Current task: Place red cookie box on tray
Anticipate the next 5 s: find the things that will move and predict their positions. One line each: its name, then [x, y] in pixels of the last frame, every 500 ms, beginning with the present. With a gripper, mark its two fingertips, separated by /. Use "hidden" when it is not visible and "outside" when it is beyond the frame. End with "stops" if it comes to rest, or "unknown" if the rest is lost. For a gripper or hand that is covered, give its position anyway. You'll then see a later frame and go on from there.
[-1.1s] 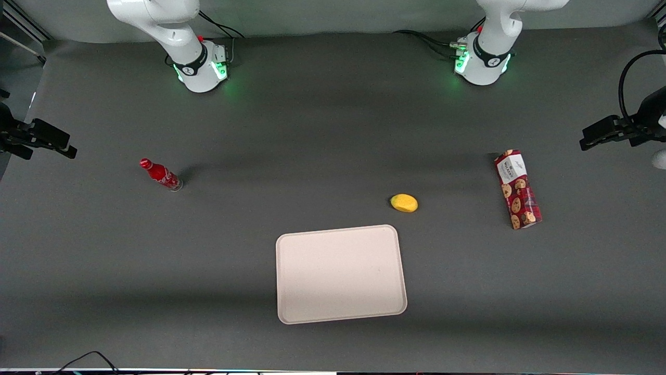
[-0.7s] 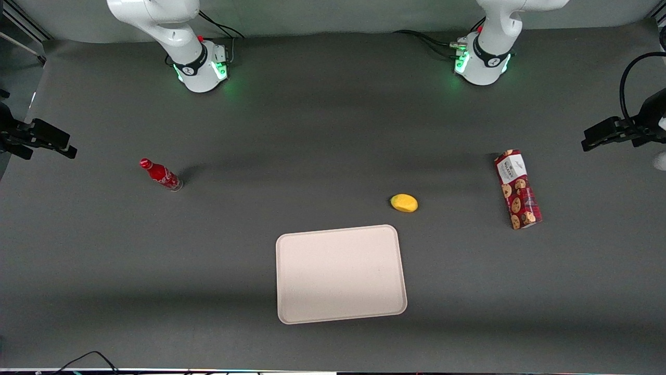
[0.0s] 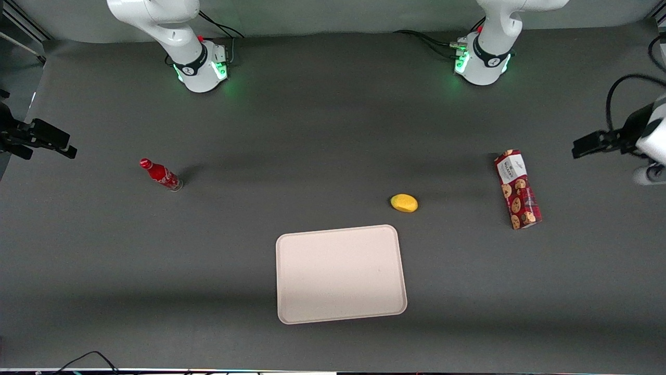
red cookie box: [517, 190] [517, 190] [517, 190] [530, 188] [544, 186] [555, 185] [504, 208] [453, 230] [417, 255] [403, 264] [398, 262]
gripper: [575, 154]/[619, 149] [537, 190]/[570, 188] [514, 190]/[542, 189] [514, 192]/[526, 191] [520, 191]/[524, 190] [549, 187]/[553, 187] [507, 179]/[512, 178] [447, 230]/[452, 229] [413, 258]/[417, 257] [397, 267]/[401, 267] [398, 266]/[402, 265]

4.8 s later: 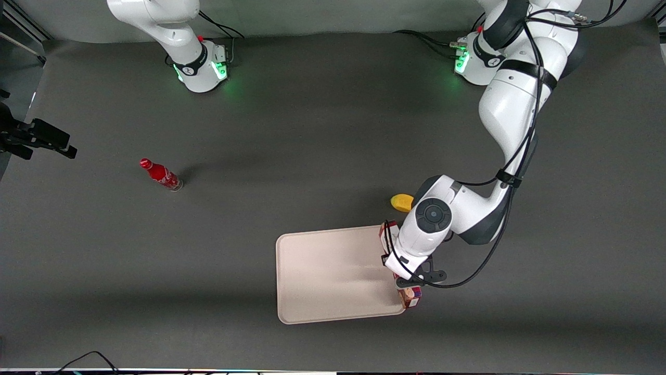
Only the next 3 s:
red cookie box: [401, 264] [394, 260] [387, 257] stops
gripper: [399, 267]/[402, 266] [391, 261]/[394, 261] [379, 259]/[397, 256] [401, 264]/[431, 255] [471, 229]/[508, 217] [569, 166]/[614, 160] [568, 124]/[612, 121]

